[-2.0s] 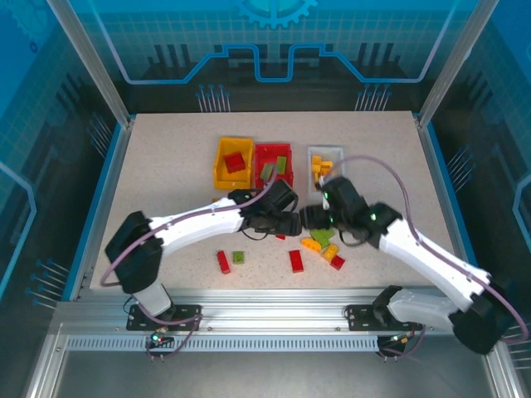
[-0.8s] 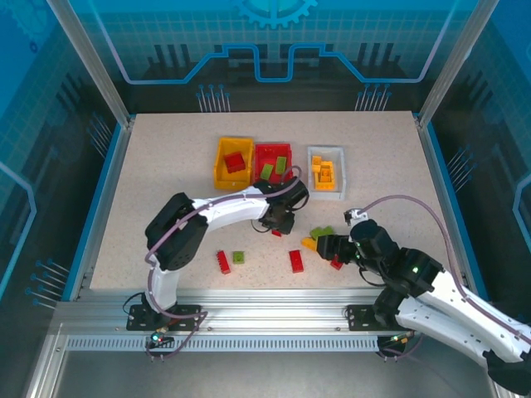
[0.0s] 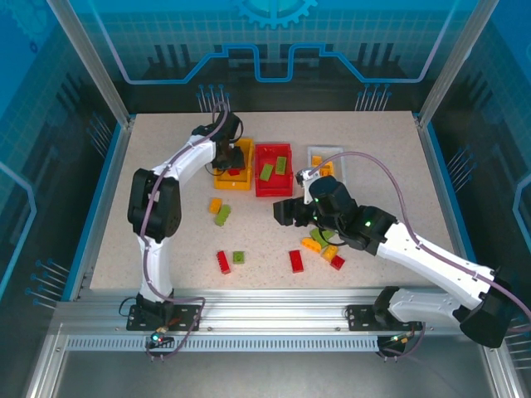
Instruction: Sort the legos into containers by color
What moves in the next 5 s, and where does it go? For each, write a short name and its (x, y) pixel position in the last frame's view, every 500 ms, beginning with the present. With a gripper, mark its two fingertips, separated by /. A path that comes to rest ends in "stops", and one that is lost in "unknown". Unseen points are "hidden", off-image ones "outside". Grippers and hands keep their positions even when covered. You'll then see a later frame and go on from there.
long green brick: (222, 215) (222, 215) (222, 215) hidden hidden hidden hidden (278, 174) stops
small orange brick: (216, 205) (216, 205) (216, 205) hidden hidden hidden (204, 207) (204, 207) hidden hidden hidden
robot's left gripper: (229, 167)/(238, 166) (227, 165)/(242, 161) (211, 188)/(229, 184) (211, 223)/(231, 223) (218, 219)/(225, 220) (244, 208)/(250, 208) (273, 180)/(279, 180) (268, 183)/(281, 182) (220, 182)/(237, 176) (158, 227)/(175, 216) (154, 233)/(172, 222)
robot's right gripper: (277, 205)/(297, 200) (276, 206)/(297, 201) (273, 212)/(295, 206) (257, 232)/(278, 224) (255, 230)/(275, 223) (280, 213)/(301, 209) (298, 199)/(320, 199) (296, 202)/(318, 202) (255, 215)/(277, 208) (199, 216)/(221, 206) (196, 216)/(214, 207)

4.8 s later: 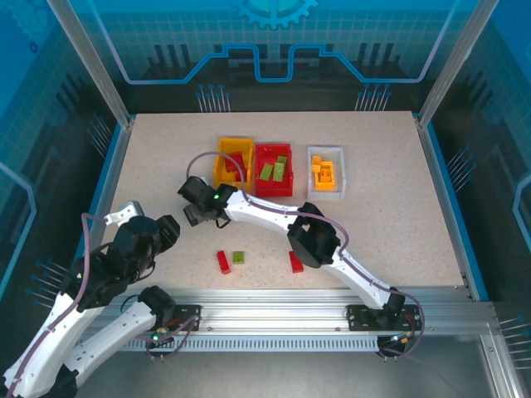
long narrow red brick: (223, 262) (223, 262) (223, 262) (223, 262) (223, 262) (223, 262) (223, 262) (223, 262) (221, 257) (223, 196) hidden
robot's left gripper: (154, 232)/(171, 221) (155, 233)/(172, 222) (164, 225)/(185, 215) (244, 212)/(265, 210) (277, 219)/(299, 220) (259, 223)/(283, 223) (206, 264)/(228, 257) (213, 264)/(230, 257) (217, 261)/(223, 259) (215, 192)/(221, 190) (228, 166)/(234, 165)
robot's right gripper: (194, 214)/(215, 204) (201, 211)/(210, 206) (222, 201)/(230, 197) (321, 183)/(330, 183) (327, 161)/(336, 162) (320, 154)/(338, 156) (283, 226)/(301, 215) (286, 249)/(303, 239) (281, 249)/(298, 240) (270, 222)/(289, 215) (265, 208)/(285, 203)

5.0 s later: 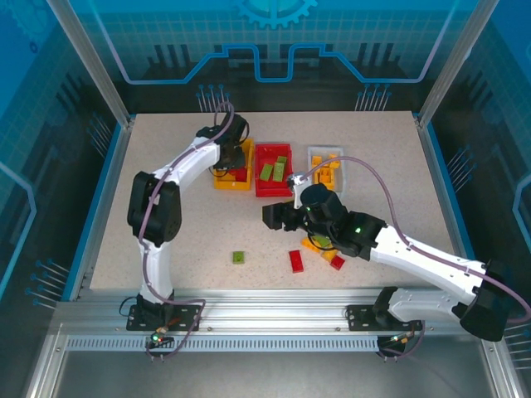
small green square brick: (238, 257) (238, 257) (238, 257) (238, 257) hidden hidden hidden hidden (266, 183) stops
robot's left gripper: (228, 165)/(234, 165) (233, 153)/(243, 152) (226, 151)/(242, 149) (215, 186)/(234, 181) (191, 228)/(208, 222) (188, 232)/(205, 225) (201, 229)/(219, 222) (238, 211)/(256, 205) (246, 216)/(264, 212) (271, 231)/(291, 233) (256, 240)/(276, 241)
robot's right gripper: (265, 208)/(285, 203) (267, 211)/(286, 206) (270, 214)/(289, 208) (259, 240)/(280, 231) (232, 258)/(253, 251) (237, 260)/(248, 257) (254, 227)/(262, 226) (267, 175)/(277, 175) (267, 172)/(284, 171) (314, 201)/(334, 200) (308, 248)/(327, 243)

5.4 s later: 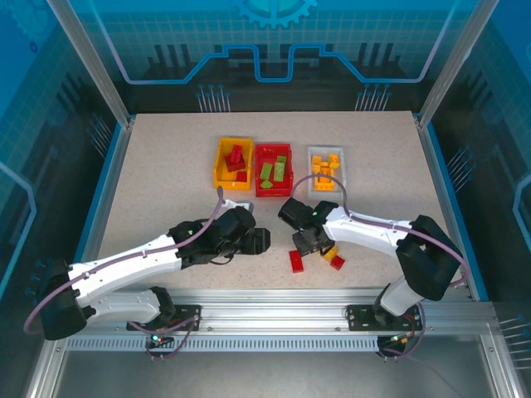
long orange brick: hidden hidden (309, 247) (311, 236) (317, 209) (323, 182) stops
robot's left gripper: (246, 238)/(266, 238) (245, 237)/(265, 238) (245, 237)/(265, 238) (245, 238)/(266, 238) (269, 225)/(288, 226) (279, 224)/(298, 224) (280, 248)/(301, 250) (286, 266)/(305, 268) (287, 259)/(296, 261) (228, 192)/(237, 190) (223, 166)/(231, 166)
robot's right gripper: (305, 247)/(320, 240) (305, 245)/(313, 240) (304, 244)/(314, 240) (304, 243)/(311, 241) (322, 184)/(328, 184) (320, 164)/(327, 164) (326, 155)/(341, 156) (335, 204)/(354, 205) (333, 218)/(350, 218) (286, 226)/(301, 221) (265, 204)/(282, 199)

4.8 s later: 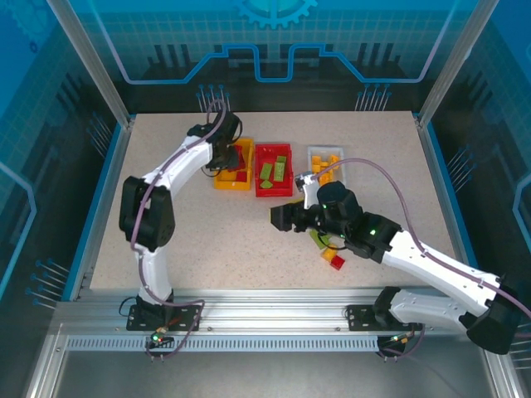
rounded orange brick: (329, 252) (329, 252) (329, 252) (329, 252) (329, 252) (329, 252) (329, 252) (329, 252) (329, 252) (345, 247) (350, 247)
robot's left gripper: (220, 166)/(228, 165) (221, 170)/(234, 170) (229, 153)/(244, 151) (241, 193)/(257, 190) (254, 243)/(269, 241) (262, 246)/(278, 244) (265, 248)/(281, 247) (266, 249)/(282, 248) (267, 249)/(283, 248) (269, 248)/(285, 246) (273, 249)/(289, 248)
robot's right gripper: (271, 210)/(287, 204) (265, 202)/(282, 198) (291, 201)/(310, 199) (315, 215)/(337, 214) (317, 232)/(339, 231) (324, 252)/(345, 253) (323, 252)/(347, 254) (318, 255)/(343, 253) (319, 255)/(341, 252) (339, 245)/(357, 247) (346, 240)/(365, 247)

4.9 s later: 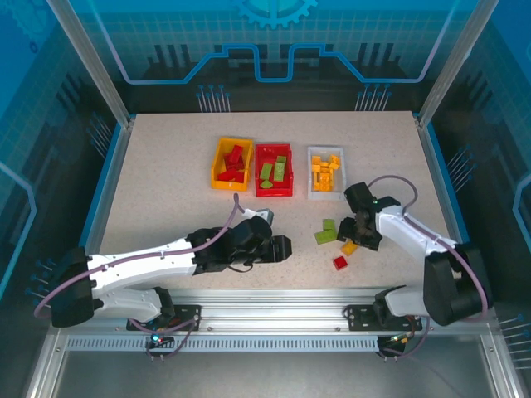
rounded orange brick: (350, 246) (350, 248) (353, 226) hidden (326, 169) stops
small red square brick: (340, 263) (340, 263) (340, 263) (340, 263) (340, 263) hidden hidden hidden hidden hidden (232, 170)
robot's left gripper: (272, 248)/(289, 247) (285, 252)/(301, 254) (297, 245)/(314, 250) (300, 235)/(317, 239) (299, 239)/(318, 243) (325, 256)/(345, 263) (330, 259)/(348, 274) (336, 258)/(344, 271) (323, 249)/(329, 255) (235, 175)/(243, 175) (226, 164)/(236, 162)
robot's right gripper: (345, 238)/(365, 244) (344, 244)/(356, 252) (349, 225)/(357, 229) (328, 163)/(336, 165) (320, 163)/(336, 165) (351, 163)/(371, 168) (385, 200)/(406, 210) (394, 210)/(412, 221) (379, 208)/(398, 217) (290, 210)/(309, 205) (272, 201)/(292, 196)

